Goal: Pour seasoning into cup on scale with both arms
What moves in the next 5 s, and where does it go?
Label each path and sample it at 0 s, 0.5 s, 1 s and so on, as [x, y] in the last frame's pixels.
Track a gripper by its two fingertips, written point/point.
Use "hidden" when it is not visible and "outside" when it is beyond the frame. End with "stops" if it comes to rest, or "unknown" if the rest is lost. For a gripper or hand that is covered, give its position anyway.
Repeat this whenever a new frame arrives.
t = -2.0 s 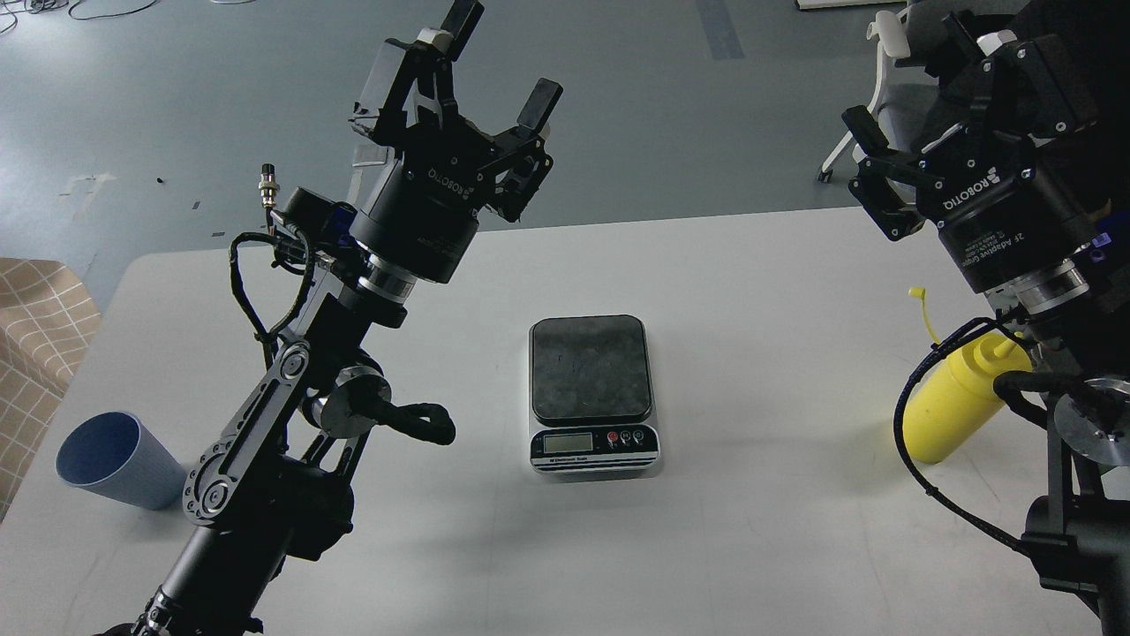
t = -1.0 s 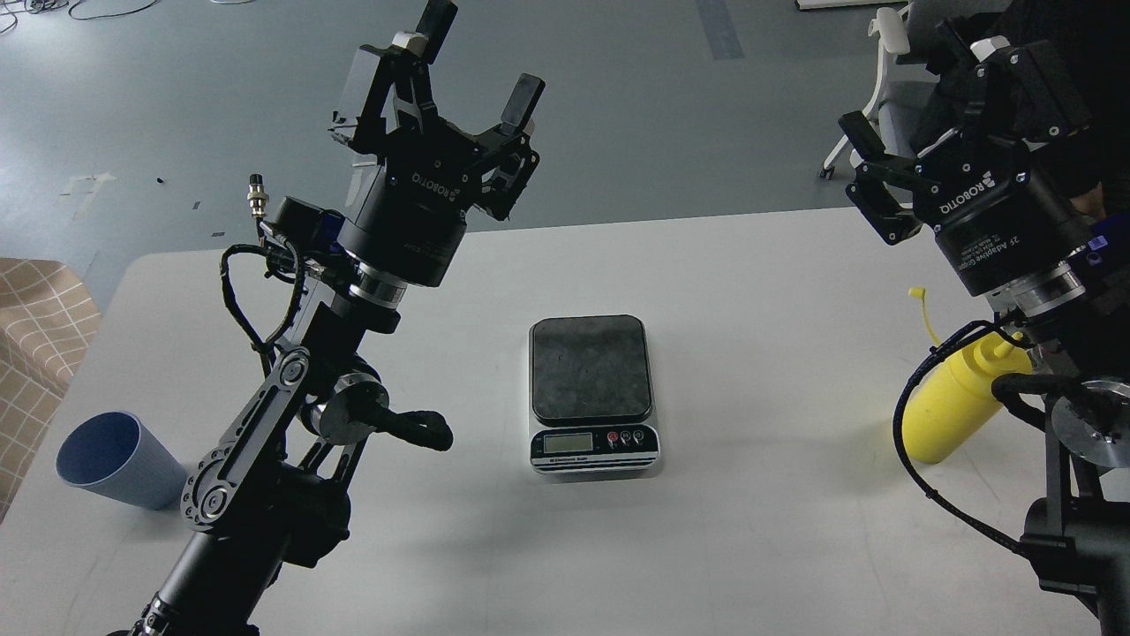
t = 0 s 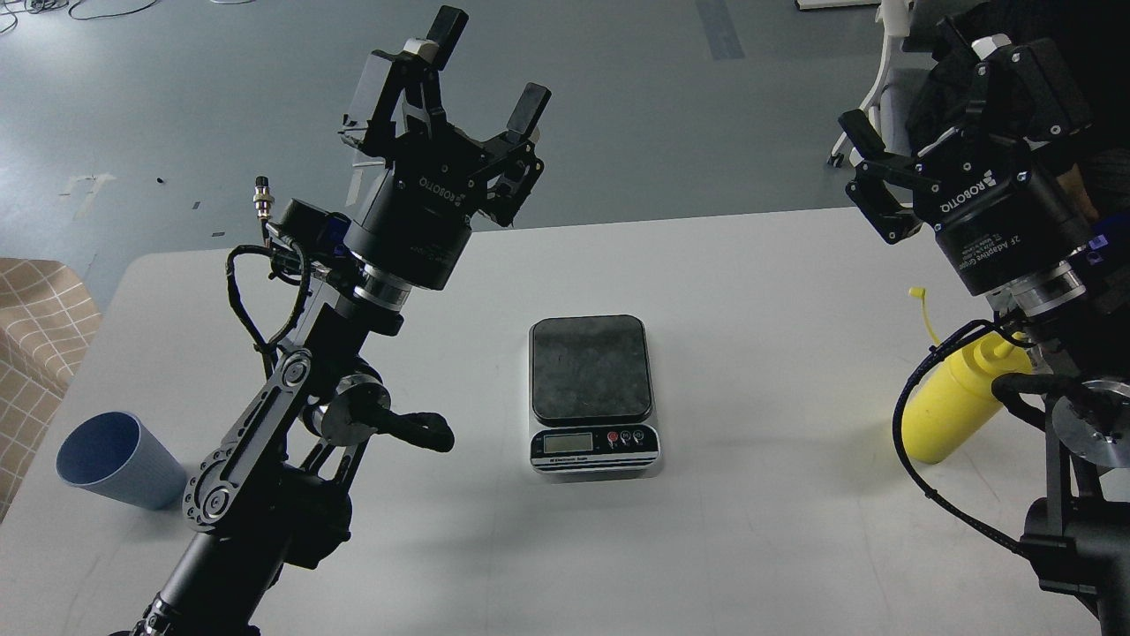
robot's left gripper: [458, 15]/[537, 86] [449, 12]/[530, 81] [450, 8]/[534, 78] outside/[479, 35] [351, 65]/[350, 100] [215, 125]/[178, 142] [53, 247]/outside outside [33, 400]/outside [55, 411]/outside [72, 435]/outside

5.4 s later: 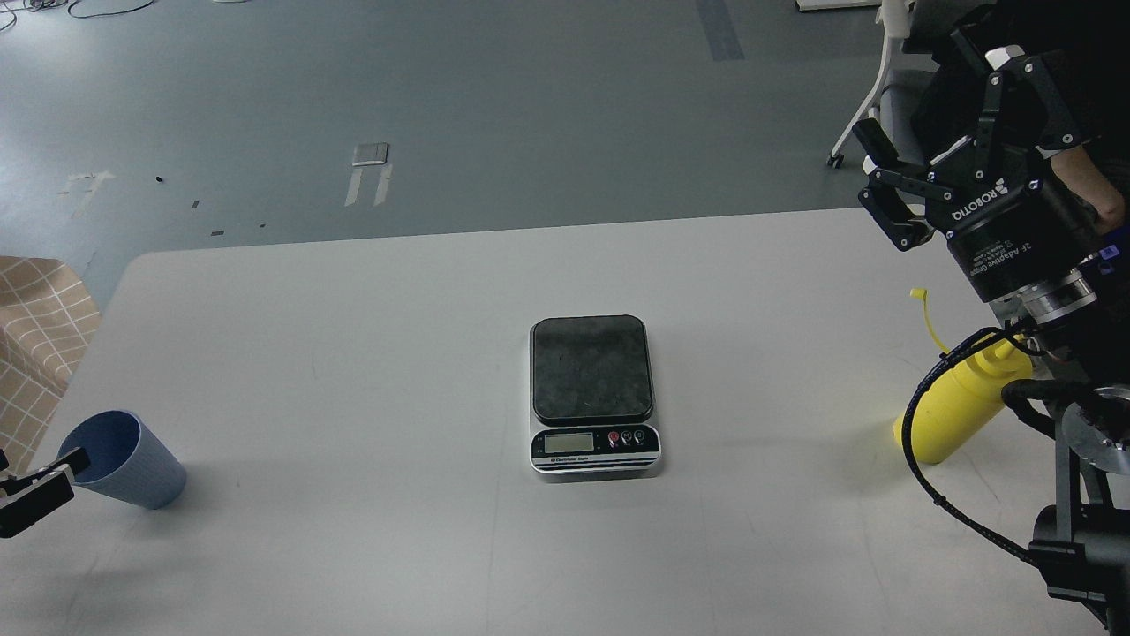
blue ribbed cup: [122, 461] [122, 461] [122, 461] [126, 461] [129, 453] [293, 357] [505, 323] [569, 315] [590, 329] [613, 344] [596, 334]
robot's left gripper: [82, 455]/[8, 456] [80, 450]/[6, 451] [109, 434]/[48, 435] [87, 437]/[81, 437] [84, 439]/[84, 439] [221, 289]/[221, 289] [500, 286]/[500, 286] [560, 273]/[560, 273] [573, 301]/[573, 301] [599, 295]/[599, 295] [592, 301]/[592, 301]
robot's right gripper: [966, 32]/[867, 119] [969, 32]/[870, 119] [972, 33]/[874, 120] [972, 34]/[875, 121] [971, 38]/[874, 124] [972, 45]/[876, 131] [991, 40]/[891, 126] [1005, 35]/[903, 121] [1004, 36]/[901, 122] [1014, 30]/[909, 117] [1016, 35]/[911, 121]

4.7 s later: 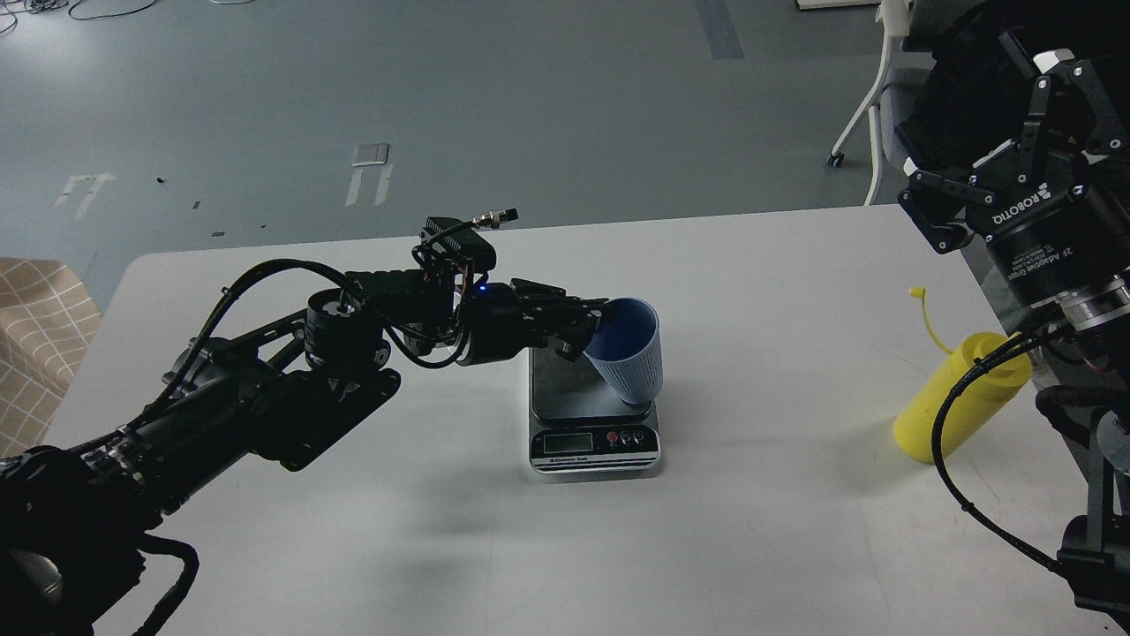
blue ribbed cup: [623, 350] [576, 322] [559, 313] stops
robot's left gripper: [610, 313]/[610, 313] [559, 287]/[559, 287] [552, 274]/[552, 274] [562, 310]/[529, 269] [564, 310]/[524, 262] [565, 236]/[519, 197] outside outside outside outside/[464, 6] outside/[481, 42]
robot's right gripper: [1014, 34]/[910, 120] [1014, 38]/[911, 124] [1006, 44]/[905, 129] [1010, 44]/[909, 128] [1009, 42]/[907, 127] [1009, 44]/[908, 129] [1005, 45]/[905, 130] [1019, 29]/[908, 115] outside outside outside

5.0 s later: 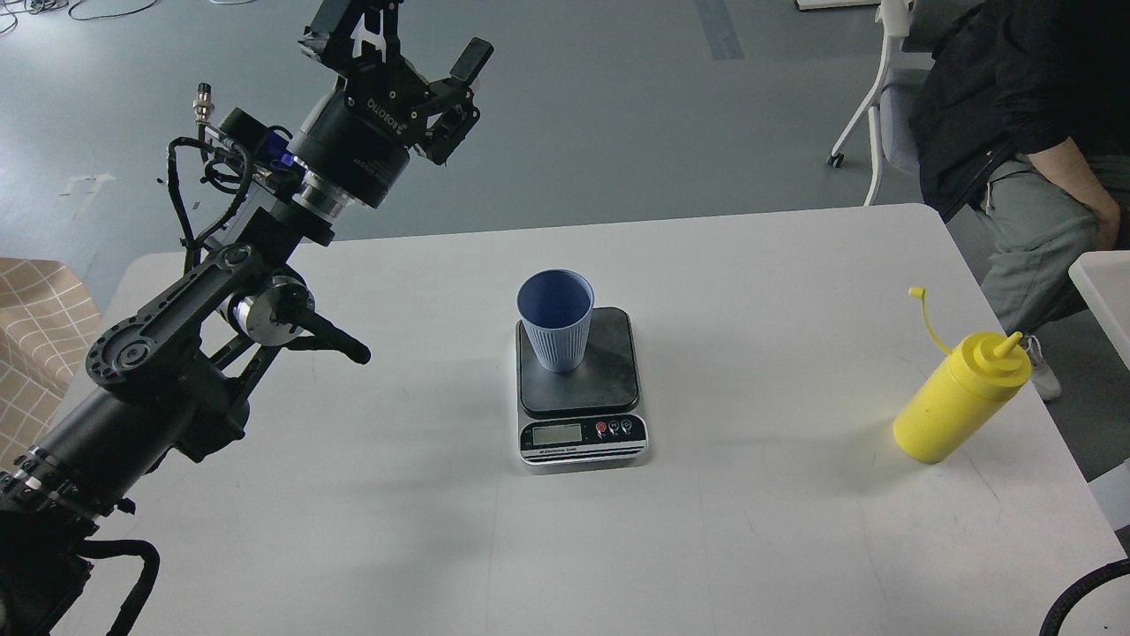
yellow squeeze bottle: [962, 397] [962, 397] [962, 397] [962, 397] [962, 392] [962, 390] [962, 389] [963, 314] [968, 187] [944, 84] [844, 68]
robot's left gripper: outside/[481, 40] outside/[479, 59] outside/[474, 61] outside/[477, 69] outside/[478, 68] outside/[478, 68] outside/[481, 66] outside/[480, 71] outside/[480, 67] outside/[462, 35] outside/[452, 19]
robot's right gripper: outside [1046, 373]/[943, 382] [1089, 441]/[984, 445] [1089, 389]/[985, 394] [1068, 391]/[969, 395] [1037, 383]/[941, 388] [1005, 370]/[922, 377] [965, 360]/[960, 361] [1003, 254]/[999, 255] [952, 22]/[948, 25] [813, 52]/[812, 56]

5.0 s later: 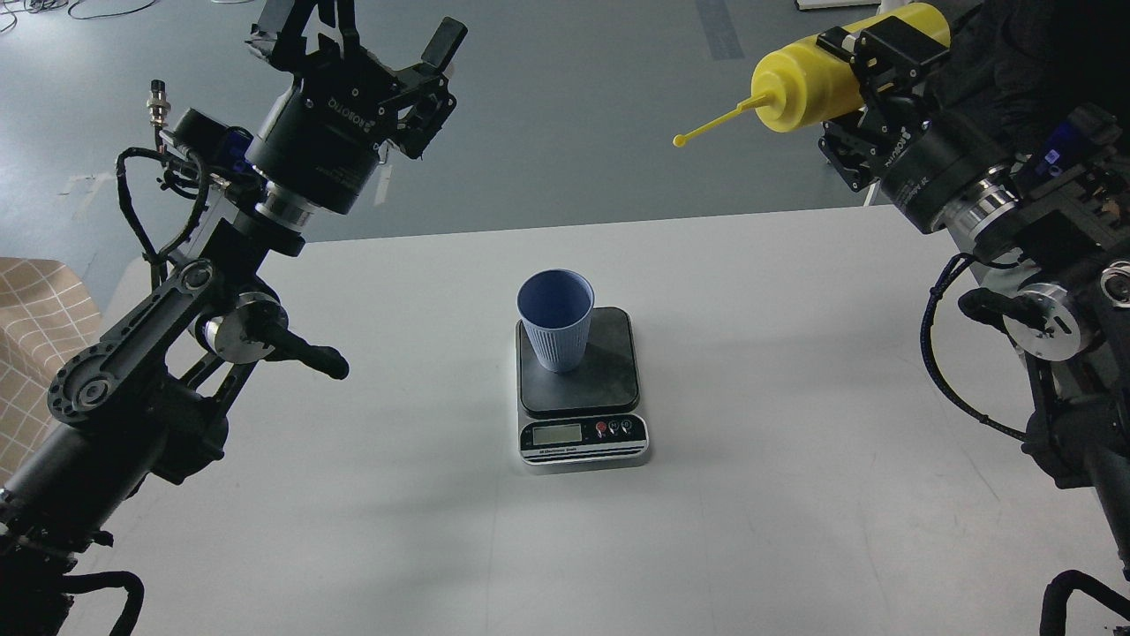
yellow squeeze bottle: [847, 67] [752, 87] [692, 123] [667, 144] [684, 138] [791, 72] [876, 19] [905, 104] [917, 190] [923, 273] [930, 330]
robot's left gripper: outside/[452, 19] outside outside outside outside outside outside/[448, 2] outside/[449, 12] outside/[466, 38] outside/[484, 71] [425, 11]/[491, 86]
robot's right gripper: [819, 49]/[818, 52] [717, 84]/[717, 86] [657, 127]/[659, 128] [636, 148]/[638, 148] [617, 167]/[619, 168] [761, 59]/[761, 64] outside [908, 104]/[894, 112] [927, 161]/[913, 166] [929, 244]/[912, 248] [940, 314]/[917, 317]

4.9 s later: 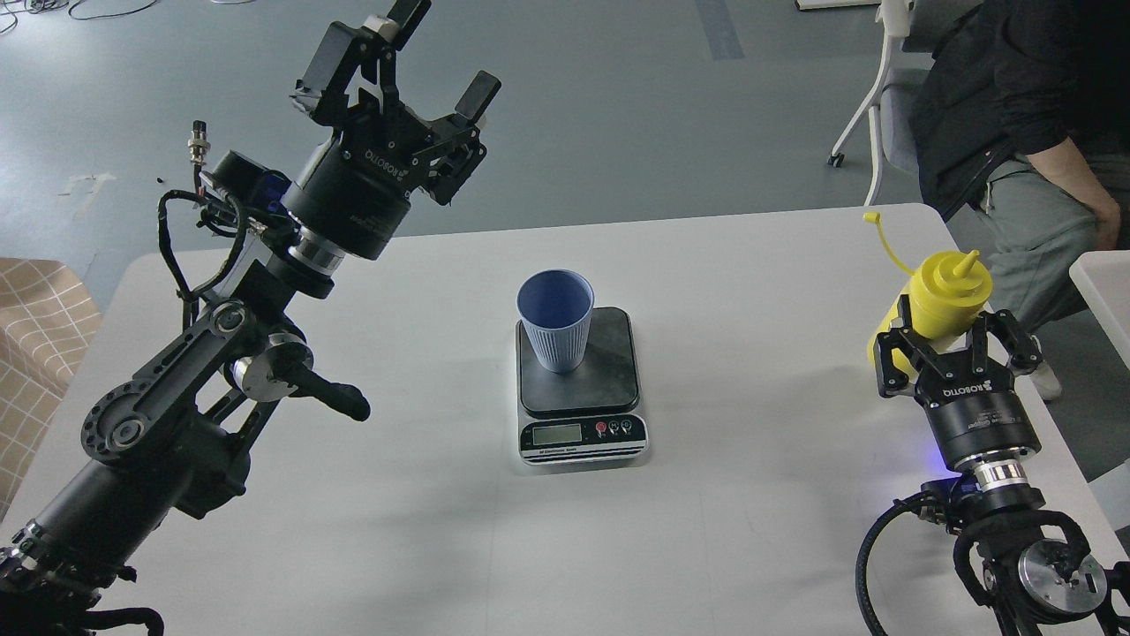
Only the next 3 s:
yellow squeeze bottle: [930, 314] [929, 366] [930, 371] [931, 376] stops
robot's left gripper: [420, 0]/[488, 76] [430, 18]/[495, 91] [441, 22]/[505, 95] [451, 16]/[518, 90] [451, 2]/[521, 77] outside/[467, 18] outside/[463, 16]
robot's right gripper: [936, 293]/[918, 296] [972, 346]/[890, 356] [984, 367]/[894, 379] [1061, 352]/[952, 373] outside/[1094, 187] outside outside

